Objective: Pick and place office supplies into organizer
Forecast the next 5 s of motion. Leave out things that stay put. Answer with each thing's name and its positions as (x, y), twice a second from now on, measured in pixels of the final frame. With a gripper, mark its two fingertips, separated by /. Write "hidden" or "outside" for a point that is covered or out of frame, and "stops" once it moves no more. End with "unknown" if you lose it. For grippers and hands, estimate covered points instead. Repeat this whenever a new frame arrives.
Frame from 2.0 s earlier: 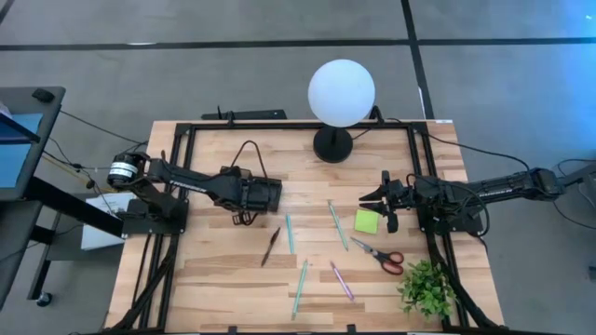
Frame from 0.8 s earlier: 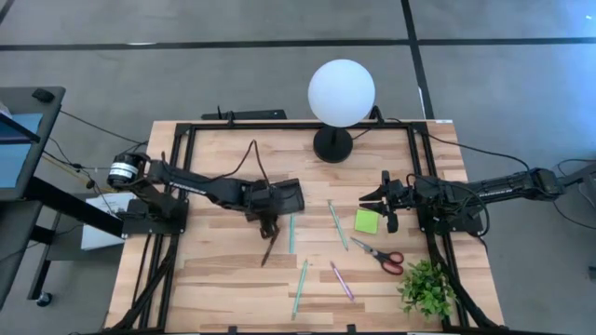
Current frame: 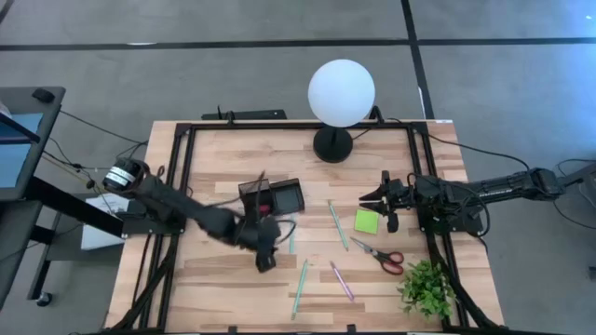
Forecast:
dark pen: hidden (270, 247) (271, 247) (272, 247) hidden hidden hidden hidden (242, 205) (239, 201) (242, 197)
robot's left gripper: (276, 239)/(279, 248) (266, 251)/(271, 259) (263, 252)/(268, 259) (262, 250)/(263, 251) (245, 204)/(246, 205) (244, 195)/(245, 196) (243, 206)/(243, 207) (238, 194)/(238, 195) (221, 200)/(221, 200) (223, 202)/(223, 203) (227, 198)/(227, 199)

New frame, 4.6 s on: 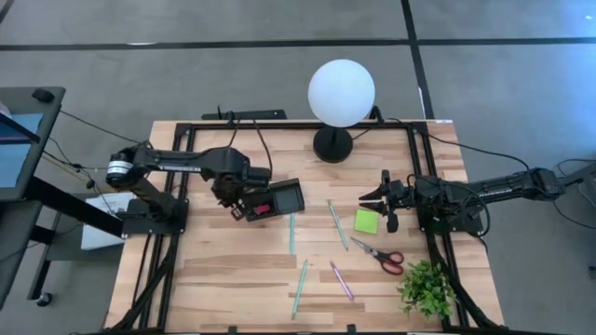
dark pen: (238, 200) (243, 196) (249, 192) (260, 191) hidden hidden hidden hidden hidden hidden hidden
robot's left gripper: (223, 200)/(223, 201) (229, 194)/(230, 194) (234, 199)/(234, 200) (247, 192)/(248, 194) (245, 183)/(248, 189) (261, 172)/(263, 179) (241, 171)/(248, 176) (282, 238)/(287, 244) (298, 241)/(303, 245) (296, 242)/(301, 245) (280, 241)/(285, 245)

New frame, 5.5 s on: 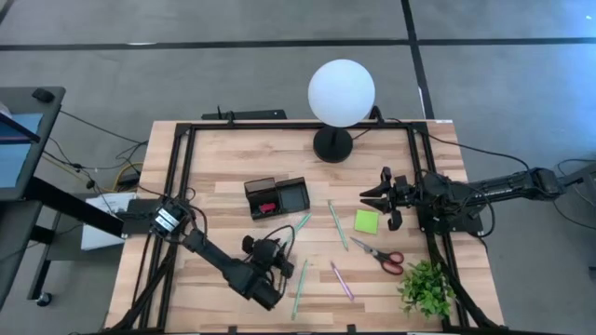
robot's left gripper: (281, 238)/(287, 242) (283, 240)/(288, 244) (293, 228)/(298, 232) (296, 227)/(301, 232) (298, 225)/(302, 229) (298, 227)/(299, 228) (296, 234)/(296, 234) (260, 212)/(261, 213) (255, 185)/(256, 186) (255, 186)/(256, 187) (262, 190)/(262, 191)

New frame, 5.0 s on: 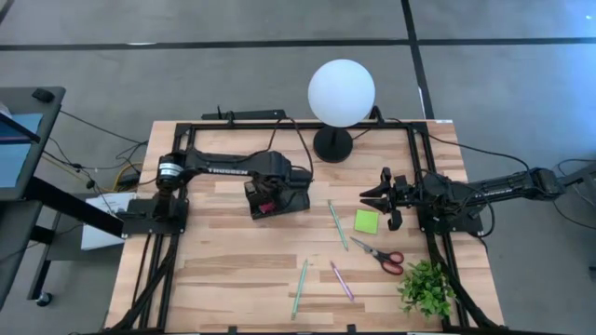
teal pencil: (300, 289) (300, 289) (300, 289) (300, 289) hidden hidden hidden hidden hidden hidden (268, 274)
robot's left gripper: (262, 190)/(262, 191) (263, 187)/(265, 192) (271, 180)/(276, 186) (299, 224)/(305, 230) (301, 276)/(307, 281) (291, 272)/(297, 276) (266, 253)/(272, 256) (275, 264)/(279, 268) (277, 262)/(278, 266) (254, 241)/(257, 245) (259, 242)/(262, 246)
robot's right gripper: (360, 201)/(359, 196) (360, 201)/(359, 196) (360, 201)/(359, 196) (360, 201)/(359, 196) (360, 200)/(359, 196) (360, 200)/(359, 196) (360, 200)/(359, 196) (360, 200)/(359, 196) (360, 200)/(359, 196) (361, 196)/(360, 192) (347, 195)/(348, 191)

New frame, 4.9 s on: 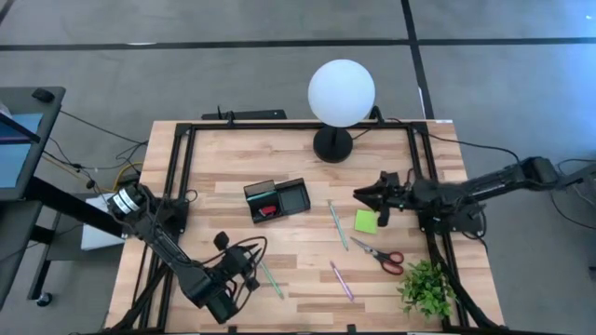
robot's right gripper: (353, 196)/(353, 192) (324, 210)/(326, 206) (323, 219)/(326, 216) (325, 224)/(327, 222) (332, 236)/(334, 235) (332, 239)/(334, 237) (331, 217)/(334, 215) (330, 220)/(330, 220) (329, 227)/(329, 227) (314, 225)/(314, 225) (309, 242)/(310, 240)

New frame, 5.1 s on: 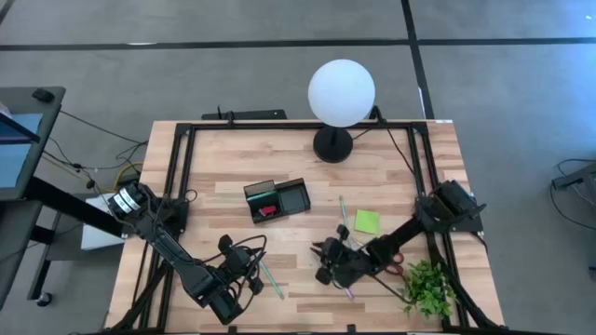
teal pencil: (346, 222) (346, 222) (346, 222) (344, 222) (341, 222) (338, 221) stops
robot's left gripper: (263, 248)/(266, 251) (263, 249)/(266, 252) (263, 249)/(266, 252) (263, 249)/(266, 252) (263, 249)/(266, 252) (264, 250)/(266, 253) (264, 250)/(266, 253) (264, 250)/(266, 253) (266, 251)/(268, 255) (270, 257)/(272, 261) (267, 256)/(269, 260)
robot's right gripper: (310, 249)/(312, 245) (324, 253)/(329, 245) (338, 250)/(343, 244) (342, 242)/(348, 235) (340, 237)/(346, 232) (334, 236)/(340, 232) (332, 232)/(338, 228) (328, 234)/(335, 230) (329, 251)/(335, 246) (331, 278)/(334, 270) (318, 248)/(323, 241)

